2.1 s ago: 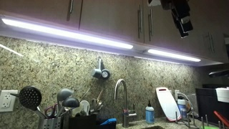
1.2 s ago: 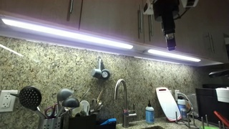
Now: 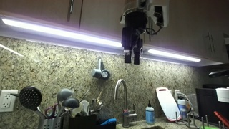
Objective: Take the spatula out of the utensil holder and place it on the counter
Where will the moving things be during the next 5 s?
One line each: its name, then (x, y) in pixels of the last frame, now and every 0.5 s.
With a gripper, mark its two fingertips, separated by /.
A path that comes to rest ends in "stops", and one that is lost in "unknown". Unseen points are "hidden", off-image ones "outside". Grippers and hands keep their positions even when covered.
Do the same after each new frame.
gripper: (135, 64)/(127, 63) (136, 70)/(128, 70) (136, 95)/(129, 97) (123, 108)/(118, 103) (113, 100)/(103, 91) (106, 97)/(94, 86) (104, 95)/(93, 83) (104, 96)/(93, 85) (104, 99)/(93, 88) (102, 105)/(90, 94) (97, 95)/(86, 84)

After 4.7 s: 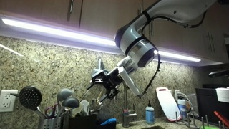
grey spatula with steel handle: (74, 105) (74, 105) (74, 105) (74, 105) (74, 105) (74, 105) (74, 105) (74, 105) (74, 105) (70, 105) (68, 104)
perforated steel utensil holder: (50, 124) (50, 124) (50, 124) (50, 124) (50, 124) (50, 124) (50, 124) (50, 124) (50, 124) (46, 125) (44, 125)
gripper: (100, 102)/(88, 91) (96, 92)/(86, 81) (96, 95)/(85, 84) (95, 95)/(84, 85) (94, 96)/(84, 85) (95, 98)/(84, 87) (95, 101)/(84, 92) (91, 99)/(82, 92) (86, 96)/(83, 94) (86, 95)/(85, 95) (84, 93)/(83, 93)

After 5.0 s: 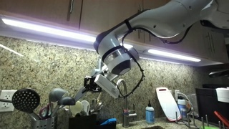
grey spatula with steel handle: (68, 104) (69, 103) (72, 101) (77, 97) (82, 95) (88, 92) (92, 90) (94, 88) (99, 83) (107, 83) (109, 83)
gripper: (84, 93)/(83, 93) (85, 93)/(85, 92) (89, 89)/(88, 89) (93, 85)/(93, 85) (97, 83)/(97, 83) (104, 78)/(103, 78) (109, 78)/(108, 78) (109, 76)/(109, 76) (115, 70)/(115, 70) (124, 70)/(124, 70) (126, 70)/(125, 70)

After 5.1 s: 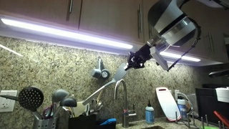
grey spatula with steel handle: (109, 83) (110, 84) (111, 84) (113, 85) (117, 86) (117, 92) (117, 97) (119, 102) (124, 109) (124, 111) (126, 119)
gripper: (126, 70)/(125, 70) (126, 70)/(125, 70) (127, 72)/(126, 72) (130, 71)/(130, 70) (135, 72)/(134, 71) (135, 75)/(134, 74) (132, 77)/(132, 77) (133, 82)/(132, 82) (135, 88)/(134, 88) (135, 90)/(135, 90) (137, 94)/(137, 94)

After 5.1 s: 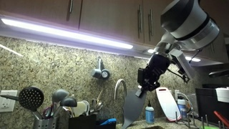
grey spatula with steel handle: (127, 121) (126, 123) (126, 125) (120, 127) (115, 127) (112, 127) (108, 127) (102, 128) hidden hidden hidden
gripper: (138, 97)/(138, 97) (142, 106)/(141, 106) (137, 106)/(136, 106) (132, 117)/(131, 117) (123, 113)/(122, 113) (122, 114)/(122, 114) (119, 117)/(119, 117) (112, 118)/(111, 119) (103, 118)/(103, 118) outside outside

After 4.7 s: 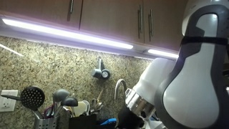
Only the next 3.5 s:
gripper: outside outside outside outside outside (106, 127)/outside (92, 88)/(75, 89) (75, 87)/(55, 90)

